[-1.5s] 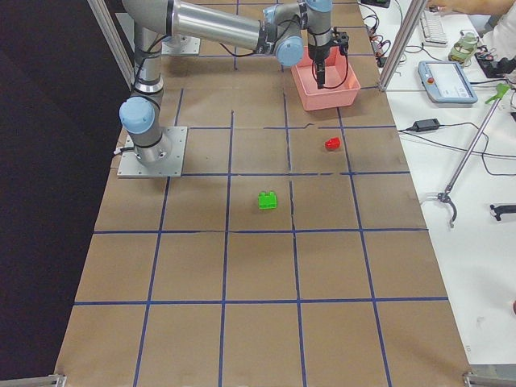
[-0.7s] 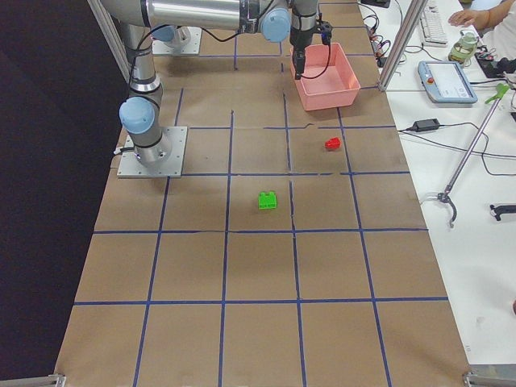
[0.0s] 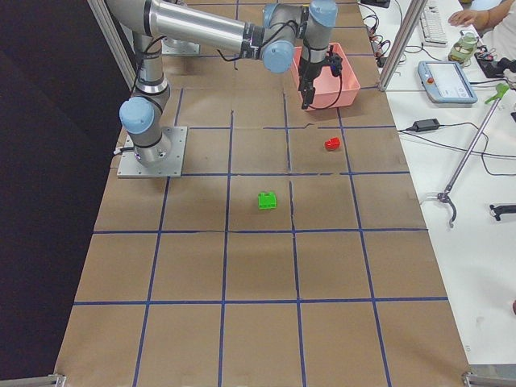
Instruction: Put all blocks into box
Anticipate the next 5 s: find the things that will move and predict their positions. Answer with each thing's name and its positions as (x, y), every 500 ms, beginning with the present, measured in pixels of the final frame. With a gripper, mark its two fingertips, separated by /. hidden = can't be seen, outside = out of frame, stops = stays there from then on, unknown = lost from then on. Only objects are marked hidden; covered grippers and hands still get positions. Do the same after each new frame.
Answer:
green block: (267, 200) (267, 200) (267, 200) (267, 200) (267, 201) (268, 201) (269, 202) (270, 203) (272, 204) (278, 185) (284, 167)
blue block: hidden hidden hidden (272, 12) (273, 13) (273, 13) (276, 12) (279, 9) (282, 6) (300, 15) (317, 25)
robot's left gripper: outside outside/(280, 2) (273, 5)/(277, 14) (274, 10)/(277, 18) (272, 12)/(276, 20) (270, 11)/(274, 20) (270, 12)/(273, 20) (271, 13)/(273, 19) (280, 9)/(282, 14) (303, 7)/(302, 13) (316, 26)/(315, 32)
robot's right gripper: (301, 92)/(304, 108) (297, 131)/(300, 151) (285, 167)/(288, 188) (275, 187)/(277, 207) (270, 189)/(272, 209) (270, 193)/(271, 207) (272, 198)/(272, 205) (274, 200)/(275, 205) (275, 201)/(276, 202) (281, 193)/(281, 194) (289, 163)/(289, 164)

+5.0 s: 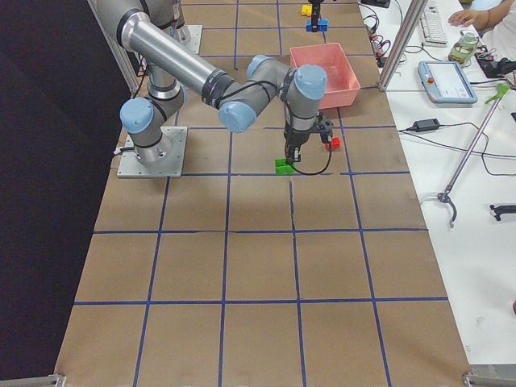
green block: (284, 167) (290, 148) (296, 129) (303, 111) (310, 96) (318, 80) (322, 86) (339, 92) (337, 90) hidden hidden
blue block: (317, 25) hidden hidden hidden hidden (316, 72) (316, 72) (316, 72) (316, 72) hidden hidden
yellow block: (307, 10) (307, 10) (307, 10) (307, 10) hidden hidden hidden hidden hidden hidden (316, 5)
robot's left gripper: (316, 26)/(315, 32) (318, 55)/(316, 62) (319, 57)/(317, 67) (321, 33)/(321, 44) (312, 6)/(316, 15) outside/(305, 7) (307, 1)/(304, 10) (308, 9)/(303, 17) (306, 13)/(303, 18) (308, 7)/(304, 13) (313, 7)/(310, 14)
robot's right gripper: (289, 163)/(289, 164) (297, 135)/(297, 136) (302, 120)/(302, 121) (309, 107)/(309, 108) (316, 83)/(316, 83) (322, 69)/(322, 70) (326, 75)/(326, 77) (328, 66)/(327, 79) (333, 71)/(335, 85) (340, 97)/(344, 112) (337, 124)/(344, 140)

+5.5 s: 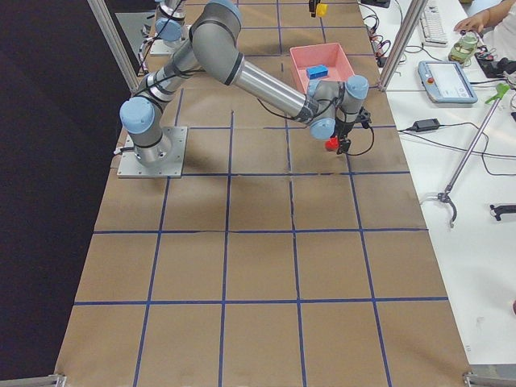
red block: (332, 143) (333, 143) (333, 140) (332, 132) (331, 123) (330, 116) (329, 110) (319, 89) (313, 77) (314, 82) (315, 88)
yellow block: (321, 10) (321, 15) (321, 19) hidden hidden hidden (327, 82) stops
robot's left gripper: (317, 12)/(314, 19) (317, 18)/(314, 25) (317, 22)/(314, 30) (317, 32)/(316, 39) (318, 48)/(319, 55) (321, 51)/(321, 62) (316, 23)/(317, 33) outside/(303, 5) outside outside outside
robot's right gripper: (333, 138)/(339, 154) (335, 143)/(338, 150) (339, 138)/(342, 144) (339, 125)/(341, 132) (336, 118)/(338, 124) (336, 116)/(337, 123) (334, 109)/(335, 115) (326, 87)/(326, 92) (319, 74)/(318, 79) (325, 72)/(324, 82) (329, 62)/(328, 76)

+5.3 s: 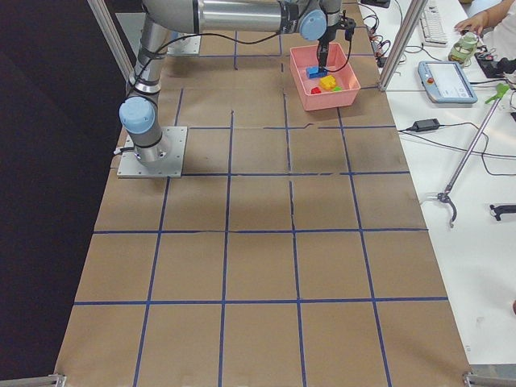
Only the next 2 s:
robot's right gripper: (321, 58)/(320, 73) (293, 57)/(292, 73) (266, 56)/(265, 71) stops

